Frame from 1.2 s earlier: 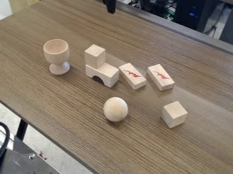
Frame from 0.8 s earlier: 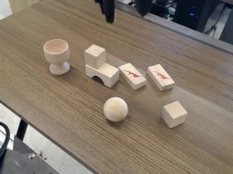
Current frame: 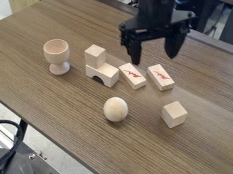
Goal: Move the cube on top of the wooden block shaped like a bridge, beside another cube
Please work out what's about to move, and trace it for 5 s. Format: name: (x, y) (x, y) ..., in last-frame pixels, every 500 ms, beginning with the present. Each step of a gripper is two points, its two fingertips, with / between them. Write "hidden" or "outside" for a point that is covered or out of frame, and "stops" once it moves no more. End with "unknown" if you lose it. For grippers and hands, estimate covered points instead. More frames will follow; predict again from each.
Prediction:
wooden cube: (174, 114) (174, 114) (174, 114) (174, 114) (174, 114) (175, 111) (176, 94) (165, 50) (145, 39) (133, 44) (124, 52)
black robot gripper: (136, 65)/(171, 58) (154, 90)/(187, 83) (162, 110)/(192, 102) (165, 113)/(194, 104) (166, 116)/(192, 109) (167, 116)/(189, 110) (168, 99)/(189, 91) (159, 55)/(177, 42) (142, 44)/(157, 31) (131, 49)/(144, 36) (122, 57)/(134, 44)

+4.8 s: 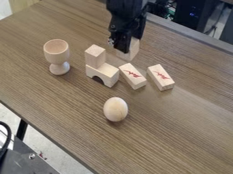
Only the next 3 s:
wooden cube: (128, 49) (119, 56) (113, 57) (110, 58) (107, 61) (107, 63) (107, 64)
black robot gripper: (126, 53)/(138, 40) (116, 60)/(128, 48) (111, 61)/(123, 49) (108, 63)/(120, 51) (106, 65)/(117, 54) (105, 66)/(117, 55) (104, 67)/(117, 56)

